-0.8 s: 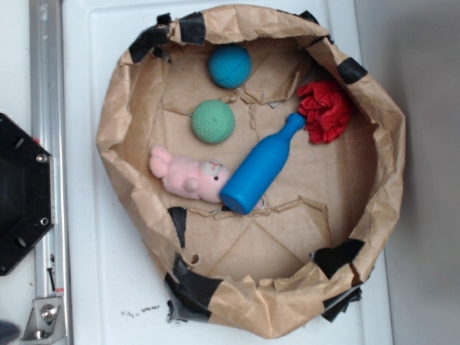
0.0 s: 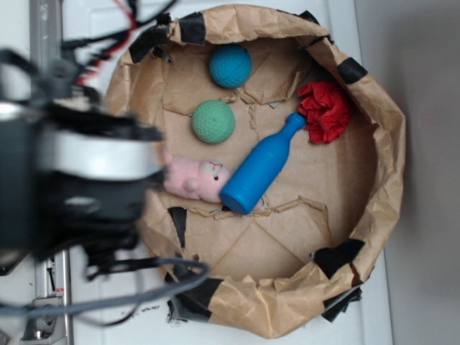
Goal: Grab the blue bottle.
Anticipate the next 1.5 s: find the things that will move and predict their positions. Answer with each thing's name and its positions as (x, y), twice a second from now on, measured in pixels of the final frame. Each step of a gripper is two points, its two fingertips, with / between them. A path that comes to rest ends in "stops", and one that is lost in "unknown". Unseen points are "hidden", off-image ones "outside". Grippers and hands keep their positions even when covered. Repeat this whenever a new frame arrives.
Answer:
blue bottle: (262, 165) (262, 165) (270, 181) (242, 185)
robot's right gripper: (99, 110)/(112, 199) (226, 107)/(266, 159) (264, 145)/(309, 189) (244, 165)/(271, 206)

